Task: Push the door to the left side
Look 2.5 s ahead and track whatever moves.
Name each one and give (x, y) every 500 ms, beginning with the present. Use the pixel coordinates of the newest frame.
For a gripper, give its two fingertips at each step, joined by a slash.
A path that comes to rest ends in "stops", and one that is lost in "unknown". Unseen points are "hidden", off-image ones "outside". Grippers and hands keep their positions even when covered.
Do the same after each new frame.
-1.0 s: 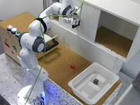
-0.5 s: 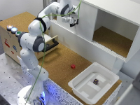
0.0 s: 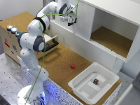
white sliding cabinet door: (74, 16) (71, 15) stops
gripper: (71, 17)/(68, 17) (70, 15)/(63, 15) (70, 15)/(62, 14) (70, 15)/(62, 14) (69, 15)/(62, 15) (67, 16)/(59, 15)

